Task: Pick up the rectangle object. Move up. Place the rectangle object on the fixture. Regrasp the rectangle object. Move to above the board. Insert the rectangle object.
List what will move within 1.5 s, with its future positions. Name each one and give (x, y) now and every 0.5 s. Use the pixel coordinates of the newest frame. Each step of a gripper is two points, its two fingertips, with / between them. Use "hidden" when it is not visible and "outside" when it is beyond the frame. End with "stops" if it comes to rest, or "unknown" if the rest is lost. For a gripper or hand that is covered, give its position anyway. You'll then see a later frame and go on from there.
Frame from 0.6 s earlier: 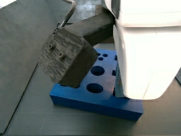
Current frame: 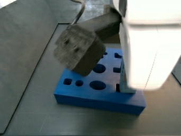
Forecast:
gray-blue rectangular peg: (129, 74) (128, 73) (126, 82) (128, 82)
blue board with holes: (103, 77) (103, 76) (104, 75) (106, 74)
gripper: (127, 80)/(125, 69) (125, 78)/(123, 68) (123, 88)/(122, 78) (125, 88)/(125, 78)

